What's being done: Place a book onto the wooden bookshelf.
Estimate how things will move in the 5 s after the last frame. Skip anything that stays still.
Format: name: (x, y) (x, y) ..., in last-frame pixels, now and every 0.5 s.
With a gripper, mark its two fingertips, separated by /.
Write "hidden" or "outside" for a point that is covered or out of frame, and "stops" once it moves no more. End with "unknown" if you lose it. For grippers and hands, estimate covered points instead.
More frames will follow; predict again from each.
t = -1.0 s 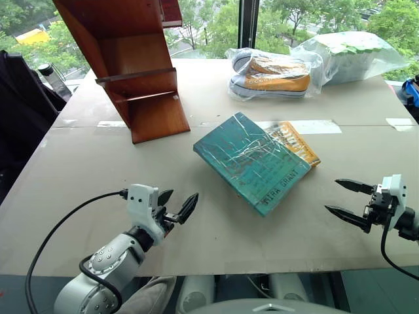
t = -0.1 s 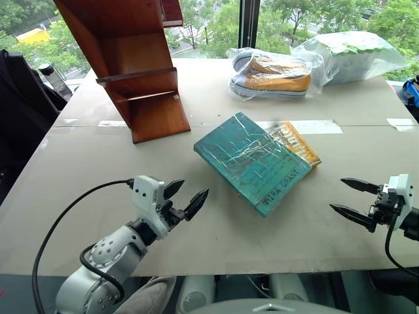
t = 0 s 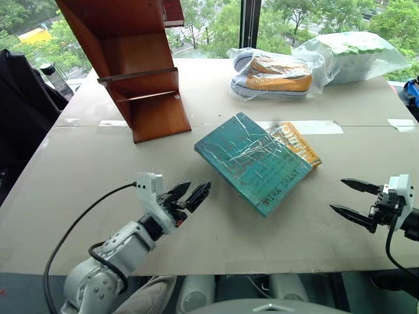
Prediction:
teal book: (252, 163) (255, 164) (257, 160) (251, 125) (267, 12) (210, 34) (154, 56) (130, 62) (142, 55) (151, 58) (158, 58)
left gripper: (191, 182)/(211, 183) (232, 179)/(238, 166) (234, 175)/(237, 168) (225, 145)/(225, 136) (220, 46)/(213, 33) (177, 55)/(169, 42) (134, 64)/(126, 50) (118, 66)/(112, 51) (109, 61)/(101, 44) (123, 72)/(113, 51) (184, 106)/(168, 91)
right gripper: (340, 180)/(329, 205) (348, 179)/(336, 207) (353, 174)/(342, 204) (349, 155)/(339, 185) (344, 117)/(335, 145) (334, 102)/(329, 128) (325, 87)/(323, 111) (321, 82)/(319, 106) (323, 83)/(321, 107) (324, 84)/(320, 109) (326, 88)/(321, 113)

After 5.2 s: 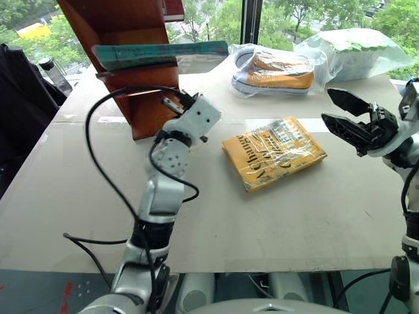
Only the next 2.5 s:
teal book: (160, 58) (160, 57) (154, 56) (142, 56) (139, 57) (133, 61)
left gripper: (208, 120)/(190, 107) (243, 87)/(228, 79) (237, 61)/(226, 55) (225, 60)/(218, 56) (230, 92)/(218, 89) (219, 129)/(198, 126)
right gripper: (327, 90)/(321, 114) (335, 87)/(327, 113) (339, 86)/(331, 113) (341, 90)/(334, 117) (338, 105)/(329, 132) (336, 128)/(327, 152)

